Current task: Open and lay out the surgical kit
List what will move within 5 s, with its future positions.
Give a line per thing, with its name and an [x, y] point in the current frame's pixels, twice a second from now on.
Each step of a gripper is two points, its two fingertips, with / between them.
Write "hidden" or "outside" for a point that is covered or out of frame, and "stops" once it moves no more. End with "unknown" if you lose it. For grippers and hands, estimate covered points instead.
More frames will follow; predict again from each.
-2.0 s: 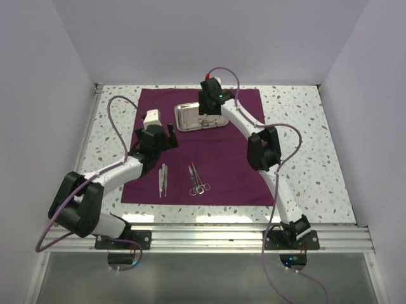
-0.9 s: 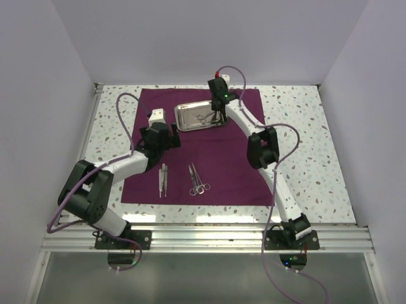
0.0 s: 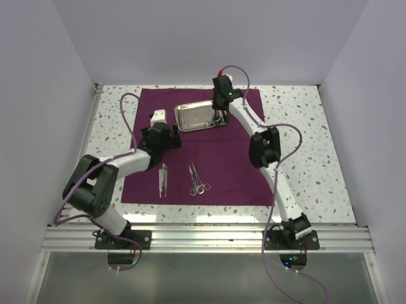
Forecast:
steel scissors: [213, 119] [214, 121] [201, 117] [204, 141] [193, 167] [188, 176] [188, 176] [188, 176] [188, 175] [192, 170] [195, 170]
robot's left gripper: [157, 141]/[177, 138] [157, 142]/[177, 139] [157, 141]/[177, 138] [153, 137]/[172, 133] [148, 133]/[168, 128] [145, 138]/[165, 132] [144, 143]/[164, 138] [137, 147]/[157, 141] [125, 153]/[145, 144] [122, 153]/[141, 143] [124, 152]/[143, 142]
robot's right gripper: [216, 108]/[216, 108] [215, 107]/[215, 107] [199, 96]/[199, 96] [201, 117]/[201, 117] [194, 158]/[194, 158] [184, 169]/[198, 163] [181, 180]/[192, 169] [177, 181]/[184, 169] [172, 183]/[176, 171] [188, 175]/[194, 165] [191, 170]/[192, 169]

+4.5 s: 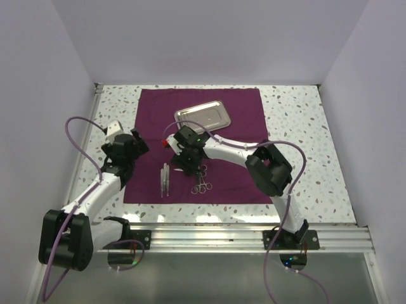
steel scissors: [192, 170] [195, 170] [198, 168] [200, 168] [200, 168] [204, 182] [206, 184] stops
robot's left gripper: [122, 153]/[141, 143] [124, 152]/[143, 142] [125, 152]/[143, 142] [126, 151]/[145, 141] [127, 150]/[145, 140] [128, 150]/[147, 140] [129, 149]/[147, 140] [153, 124]/[173, 118] [183, 119]/[201, 116] [186, 122]/[204, 119] [188, 126]/[203, 124]
robot's right gripper: [188, 175]/[194, 165] [191, 170]/[192, 169] [194, 167]/[196, 165] [199, 171]/[202, 168] [201, 176]/[205, 172] [206, 185]/[210, 181] [202, 196]/[213, 187] [209, 171]/[224, 163] [219, 170]/[235, 163] stops

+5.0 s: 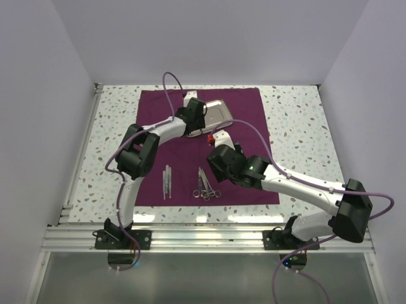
thin steel tweezers: hidden hidden hidden hidden [233, 151] hidden [253, 181] stops
robot's left gripper: [190, 125]/[201, 123] [189, 116]/[189, 116] [187, 114]/[187, 114] [204, 99]/[204, 99] [237, 159]/[237, 159] [243, 178]/[248, 177] [215, 146]/[237, 142] [186, 98]/[200, 96] [179, 111]/[191, 110] [181, 116]/[187, 115] [184, 115]/[184, 115]
robot's right gripper: [220, 170]/[236, 162] [222, 168]/[238, 161] [223, 168]/[238, 161] [232, 161]/[248, 157] [265, 147]/[283, 151] [266, 148]/[285, 152] [267, 149]/[285, 153] [265, 150]/[284, 153] [263, 150]/[282, 153] stops

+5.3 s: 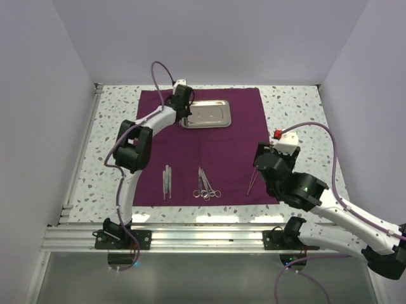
broad steel tweezers: hidden [184, 115] [184, 115] [184, 115] [184, 115] [184, 115] hidden hidden hidden [190, 118] [216, 148]
robot's left gripper: [184, 112]/[184, 112] [218, 134]/[218, 134] [238, 169]/[238, 169] [250, 187]/[250, 187] [236, 172]/[258, 171] [231, 149]/[249, 150] [191, 111]/[207, 109] [179, 112]/[194, 111] [183, 115]/[194, 113] [190, 112]/[190, 112] [213, 126]/[213, 126]
robot's right gripper: [261, 150]/[280, 153] [266, 149]/[285, 153] [268, 148]/[288, 152] [268, 148]/[287, 153] [269, 148]/[288, 153] [268, 148]/[287, 153] [266, 149]/[285, 153] [263, 150]/[282, 153] stops

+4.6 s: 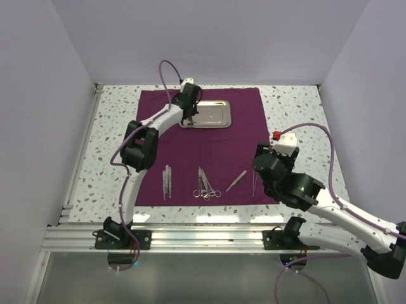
pointed steel tweezers: [236, 181] [236, 181] hidden hidden hidden hidden hidden hidden hidden [240, 184] [246, 187]
broad steel tweezers: [190, 118] [225, 159] [245, 183] [249, 189] stops
robot's left gripper: [191, 110]/[191, 110] [230, 146]/[230, 146] [247, 179]/[247, 179] [244, 184]/[257, 187] [228, 171]/[237, 172] [221, 178]/[228, 179] [238, 183]/[245, 185] [236, 180]/[244, 182] [232, 181]/[239, 183] [239, 184]/[239, 184] [243, 186]/[258, 191]

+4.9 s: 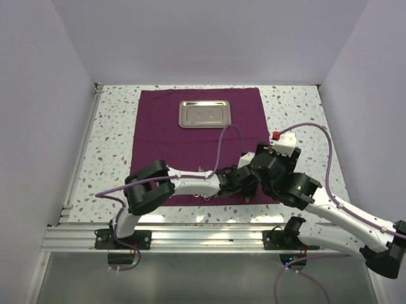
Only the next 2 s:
robot's left gripper: [243, 186]/[257, 191] [218, 169]/[241, 174] [162, 147]/[188, 146] [158, 144]/[184, 143] [156, 145]/[182, 143]
robot's right gripper: [262, 150]/[283, 154] [244, 150]/[268, 150] [242, 172]/[262, 166] stops

